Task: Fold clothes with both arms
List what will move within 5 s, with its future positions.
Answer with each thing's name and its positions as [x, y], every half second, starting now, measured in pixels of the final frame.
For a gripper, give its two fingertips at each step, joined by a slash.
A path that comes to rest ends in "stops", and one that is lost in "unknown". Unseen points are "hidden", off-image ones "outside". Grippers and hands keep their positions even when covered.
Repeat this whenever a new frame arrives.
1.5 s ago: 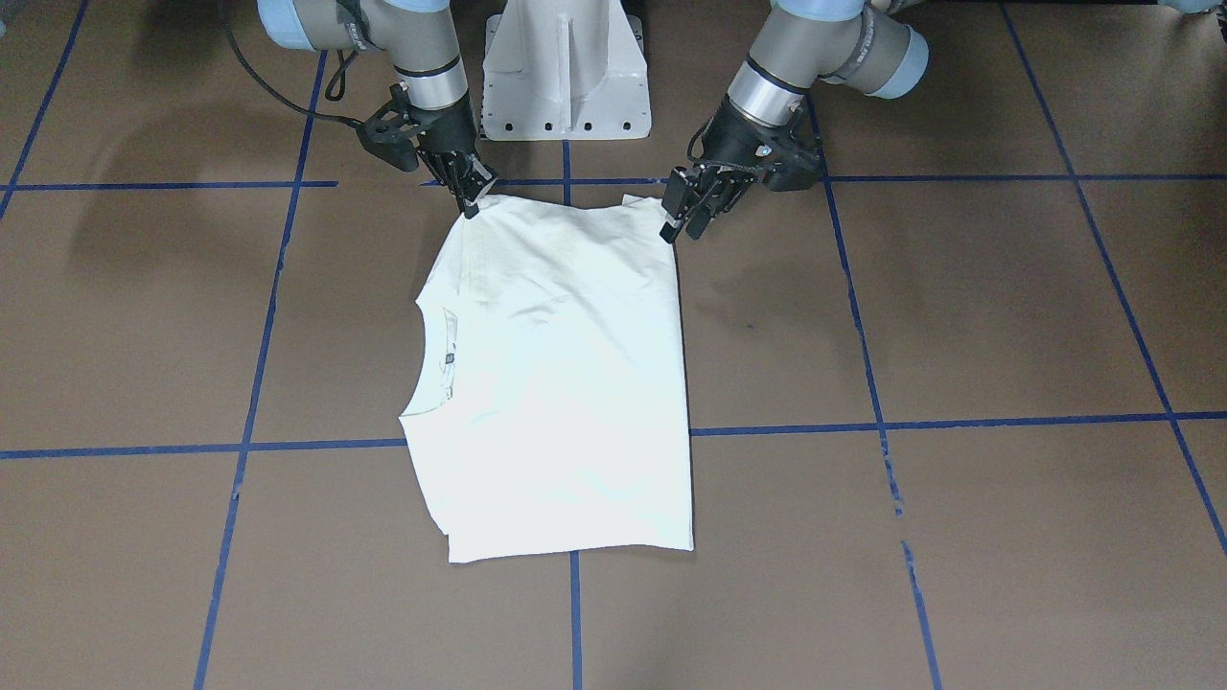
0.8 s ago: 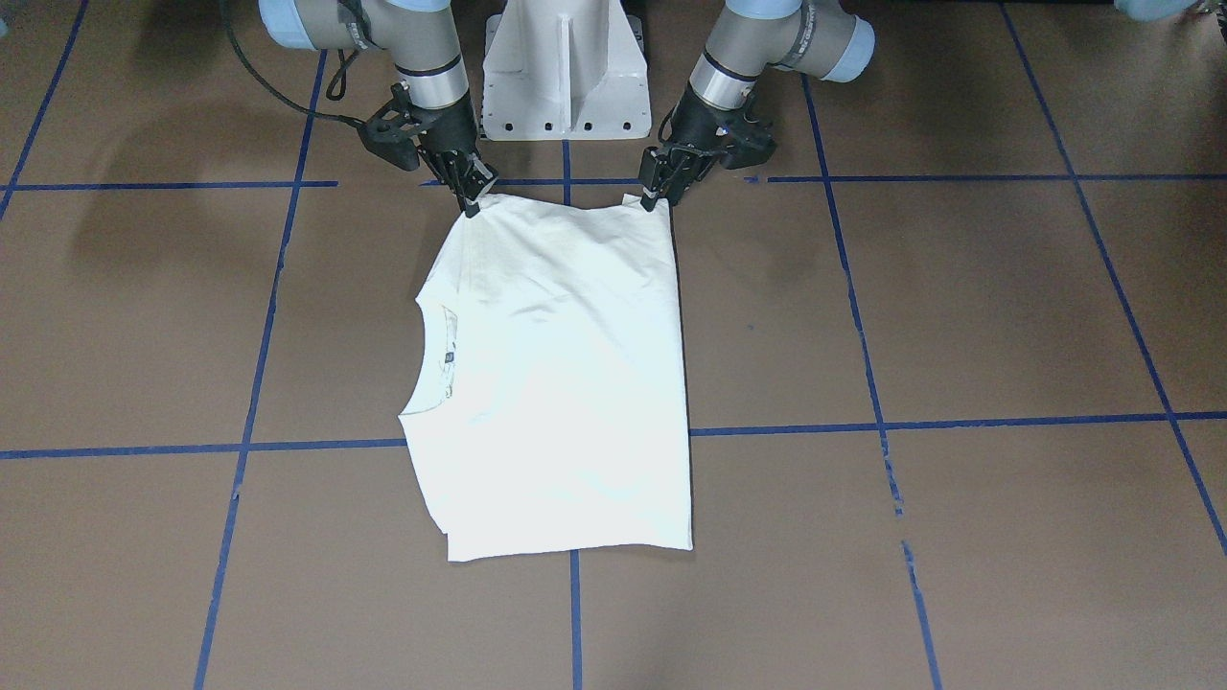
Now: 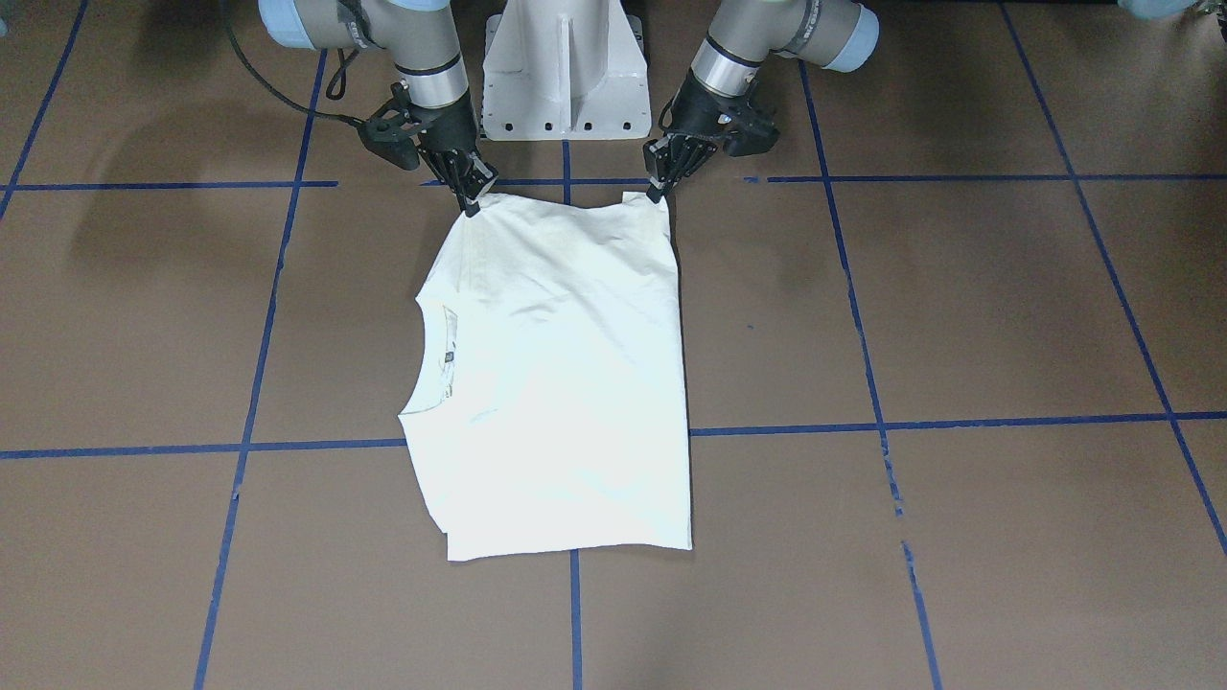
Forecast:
white T-shirt: [558, 381] [562, 357] [566, 334] [570, 333] [574, 353] [579, 373] [582, 389] [583, 401] [585, 412] stops
robot's left gripper: [656, 203]/[654, 203] [628, 143]/[626, 143] [628, 124]/[626, 124] [664, 210]/[662, 210] [682, 298]/[679, 298] [688, 354]/[685, 355] [692, 408]/[689, 409] [709, 442]/[694, 444] [739, 437]/[735, 437] [714, 406]/[714, 406] [694, 376]/[693, 376]
robot's right gripper: [473, 216]/[471, 215] [468, 187]/[467, 186] [468, 183]/[466, 182] [463, 265]/[462, 264] [467, 332]/[466, 330] [484, 375]/[482, 374] [488, 397]/[486, 396] [478, 411]/[476, 409] stops

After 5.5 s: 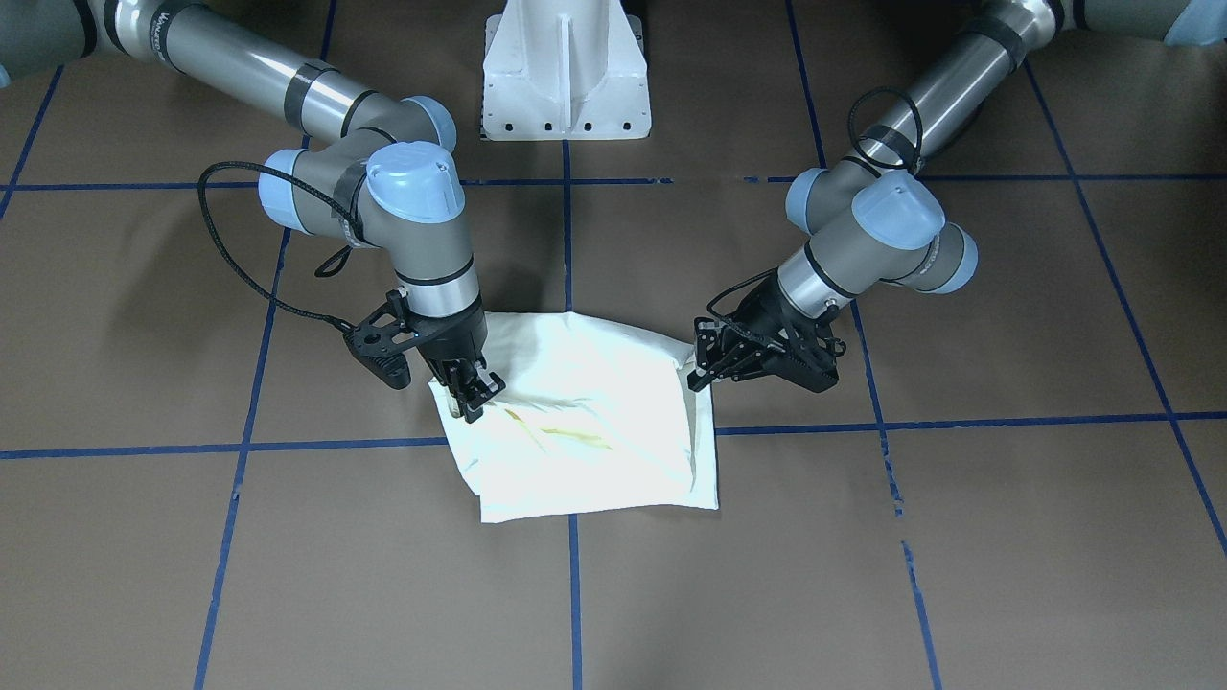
robot's left gripper: [691, 388]/[690, 388] [694, 404]/[694, 404] [688, 387]/[688, 387] [684, 380]/[684, 380] [675, 359]/[675, 359] [680, 315]/[680, 315] [681, 275]/[680, 275] [651, 290]/[651, 289] [644, 325]/[644, 325] [654, 342]/[654, 342] [671, 349]/[671, 349]

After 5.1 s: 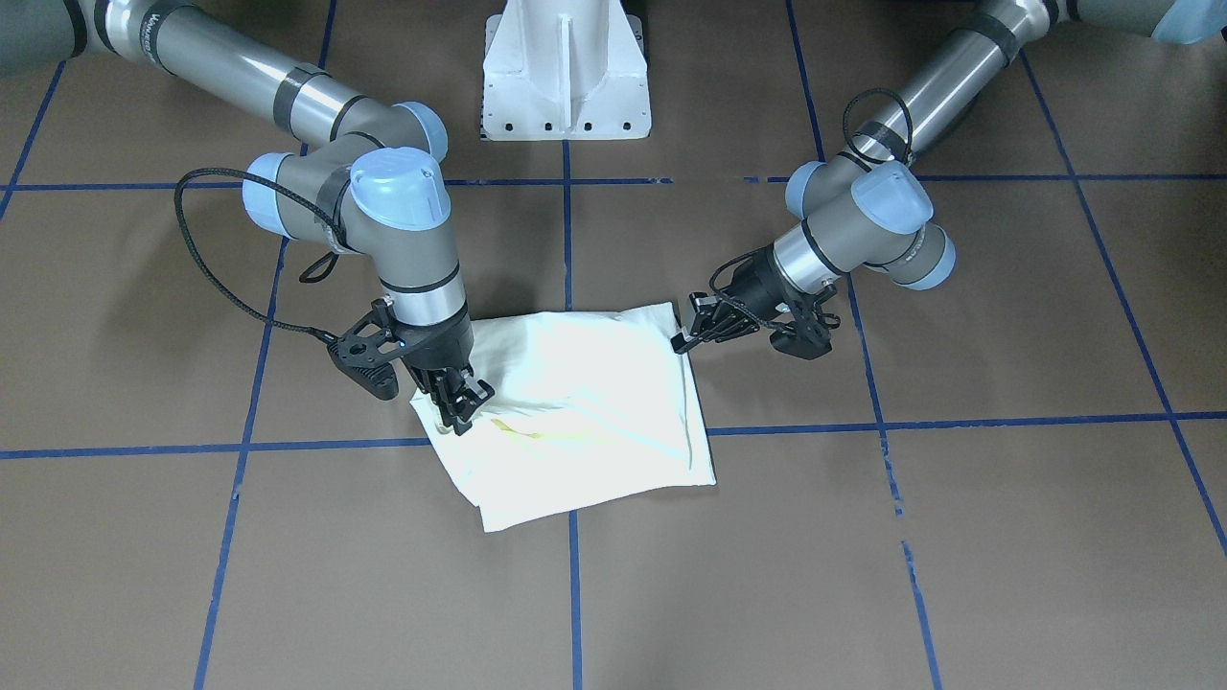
robot's left gripper: [675, 351]/[675, 351] [710, 372]/[710, 372] [797, 411]/[797, 411] [969, 431]/[969, 431] [1196, 410]/[1196, 410] outside outside outside outside outside outside
robot's right gripper: [462, 433]/[453, 427] [409, 440]/[363, 411] [283, 392]/[225, 369] [100, 352]/[25, 343] outside outside outside outside outside outside outside

